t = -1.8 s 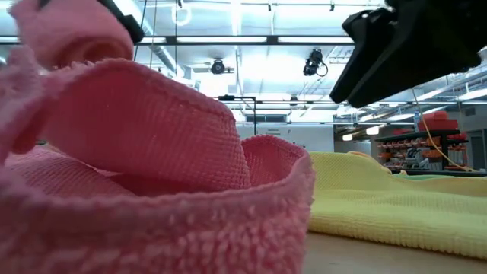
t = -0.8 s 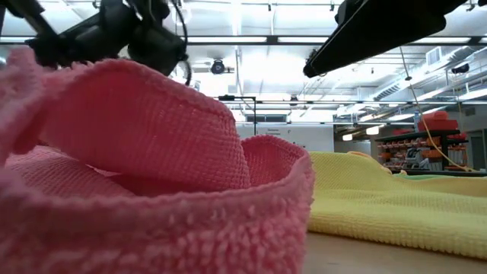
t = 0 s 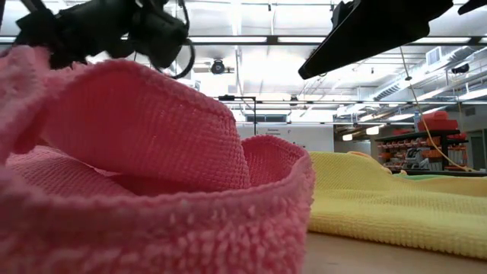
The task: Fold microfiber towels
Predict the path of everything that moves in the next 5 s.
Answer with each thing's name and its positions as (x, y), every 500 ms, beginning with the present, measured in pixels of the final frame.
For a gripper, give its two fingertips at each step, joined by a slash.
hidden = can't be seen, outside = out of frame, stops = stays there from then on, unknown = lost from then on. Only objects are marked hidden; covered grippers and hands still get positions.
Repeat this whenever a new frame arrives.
robot's left gripper: outside (0, 110)/outside (17, 131)/(4, 123) (53, 147)/(22, 134) (89, 117)/(57, 104) (31, 93)/outside (53, 125)/(42, 121) (41, 154)/(28, 150) (86, 81)/(79, 76) (150, 44)/(140, 34) (120, 43)/(112, 34)
robot's right gripper: (309, 75)/(303, 78) (307, 81)/(301, 83) (307, 79)/(301, 82) (309, 75)/(302, 80) (310, 73)/(303, 78) (314, 72)/(305, 77) (312, 71)/(304, 76) (317, 66)/(308, 72) (322, 66)/(311, 73) (298, 18)/(271, 44) outside/(95, 5)

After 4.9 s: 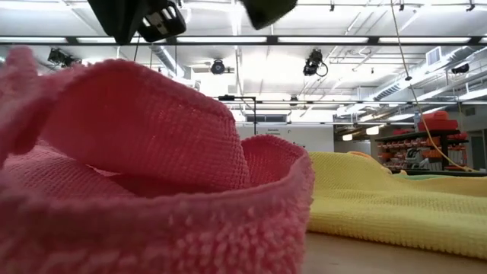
pink towel with tag: (141, 181) (146, 187) (151, 193) (253, 124) (355, 54) (428, 22) (433, 33) (430, 35) (429, 32) (419, 34) (393, 37)
robot's left gripper: (124, 41)/(116, 32) (117, 44)/(110, 37) (117, 44)/(111, 37) (149, 30)/(142, 22) outside outside outside outside outside outside outside
robot's right gripper: outside (43, 97)/(97, 104) (103, 145)/(104, 144) outside outside outside outside outside outside outside outside

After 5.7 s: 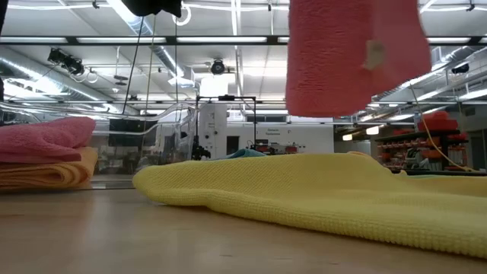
pink towel with tag: (352, 42) (346, 83) (340, 125) (333, 159) (325, 162) (323, 167) (323, 167) (323, 167) (329, 154) (341, 157) (349, 165)
robot's left gripper: outside outside (298, 16)/(299, 15) (290, 100)/(292, 97) (271, 118)/(276, 116) (248, 124)/(251, 123) (247, 95)/(249, 90) (245, 94)/(246, 89) (248, 89)/(247, 86) (245, 85)/(242, 82) (270, 83)/(270, 79)
robot's right gripper: outside outside (339, 14)/(339, 14) (326, 110)/(326, 110) (334, 123)/(333, 125) (332, 83)/(319, 93) (324, 124)/(298, 125) (346, 186)/(328, 174) (332, 121)/(332, 120) (387, 82)/(387, 82) (449, 172)/(449, 172)

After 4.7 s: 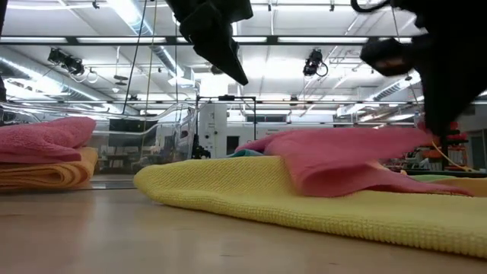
pink towel with tag: (346, 160) (350, 168) (348, 169) (347, 169) (345, 169) (344, 170) (342, 170) (342, 170) (348, 166) (357, 165) (365, 168)
robot's left gripper: (247, 84)/(244, 81) (281, 113)/(282, 111) (282, 155)/(284, 155) (291, 154)/(291, 155) (293, 152)/(293, 154) (299, 155)/(300, 159) (288, 160)/(289, 163) (288, 163)/(289, 164) (306, 126)/(306, 126) (305, 136)/(305, 136) (309, 149)/(309, 149)
robot's right gripper: (434, 134)/(434, 134) (448, 190)/(448, 190) (432, 185)/(428, 184) (422, 182)/(418, 181) (416, 180)/(412, 179) (414, 180)/(410, 179) (410, 179)/(407, 178) (409, 177)/(405, 176) (419, 174)/(415, 173) (468, 170)/(463, 169) (480, 183)/(473, 182)

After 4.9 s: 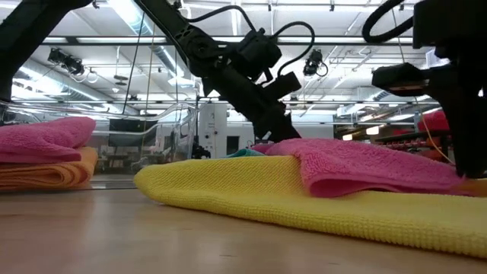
pink towel with tag: (365, 167) (365, 168) (364, 168) (354, 163) (353, 164) (352, 165) (352, 166) (355, 166) (360, 166) (353, 155) (354, 139)
robot's left gripper: (309, 149)/(309, 150) (307, 137)/(308, 139) (298, 124)/(297, 124) (296, 126)/(295, 126) (298, 125)/(294, 127) (295, 128)/(290, 130) (304, 136)/(286, 146) (328, 153)/(301, 184) (351, 136)/(327, 168) (333, 149)/(332, 150) (325, 116)/(325, 116)
robot's right gripper: (476, 177)/(471, 176) outside/(461, 176) (479, 186)/(436, 172) (435, 192)/(407, 175) (443, 198)/(422, 185) (443, 202)/(434, 197) (432, 186)/(424, 182) (435, 187)/(428, 184) (438, 188)/(431, 185) (438, 143)/(417, 140) (426, 155)/(382, 143)

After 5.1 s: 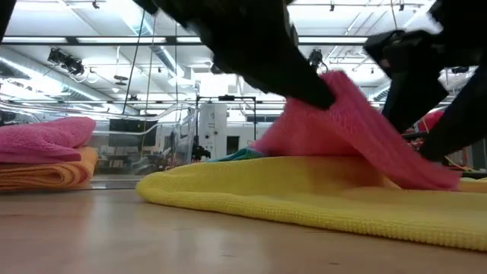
pink towel with tag: (355, 135) (359, 129) (356, 130) (371, 120) (400, 119) (410, 149) (417, 173) (409, 172) (404, 179) stops
robot's left gripper: (329, 99)/(328, 97) (332, 84)/(333, 83) (331, 80)/(331, 79) (327, 80)/(327, 80) outside outside (300, 58)/(300, 56) (325, 61)/(331, 49) (329, 71)/(336, 62) (335, 101)/(341, 97) (361, 160)/(373, 161)
robot's right gripper: (426, 156)/(382, 142) (423, 127)/(380, 114) (404, 187)/(372, 161) (413, 189)/(408, 185) outside outside (485, 112)/(481, 113) (434, 157)/(429, 158) (452, 162)/(424, 164) (454, 83)/(422, 92) outside

